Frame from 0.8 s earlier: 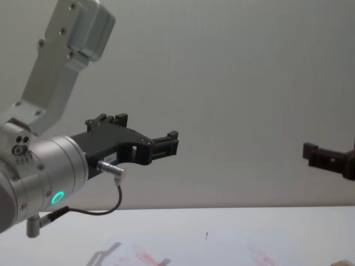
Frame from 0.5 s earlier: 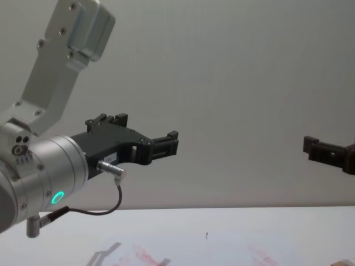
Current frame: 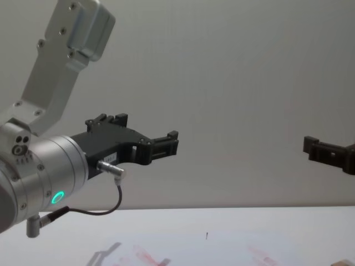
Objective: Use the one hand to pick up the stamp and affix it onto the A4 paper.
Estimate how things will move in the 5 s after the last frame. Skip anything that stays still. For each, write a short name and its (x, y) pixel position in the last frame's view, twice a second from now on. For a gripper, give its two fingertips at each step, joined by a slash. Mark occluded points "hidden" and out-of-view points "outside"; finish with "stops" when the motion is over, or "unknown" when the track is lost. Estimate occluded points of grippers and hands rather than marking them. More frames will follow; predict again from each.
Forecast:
wooden stamp: (347, 265) (347, 265) (347, 265) (347, 265) (347, 265) (347, 265) (347, 265) (347, 265) (333, 254) (310, 234) (287, 213)
right gripper: (308, 144)/(354, 129) (315, 147)/(354, 133) outside outside (349, 265)/(354, 252) outside outside (354, 265)/(354, 255) (339, 252)/(341, 242) (312, 228)/(319, 220) (285, 204)/(296, 198)

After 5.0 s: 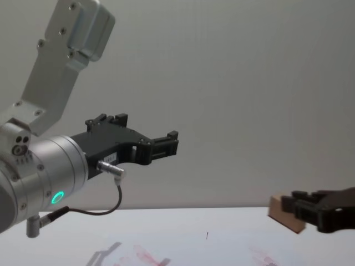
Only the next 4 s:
wooden stamp: (287, 213) (252, 239) (243, 257) (241, 265) (242, 230) (281, 183) (303, 210) (324, 236) (346, 262)
right gripper: (285, 204)/(296, 198) (250, 231)/(260, 224) (240, 249)/(250, 242) (238, 259)/(248, 252) (240, 222)/(250, 216) (281, 174)/(292, 168) (303, 201)/(313, 195) (325, 229)/(334, 222) (347, 256)/(354, 249)

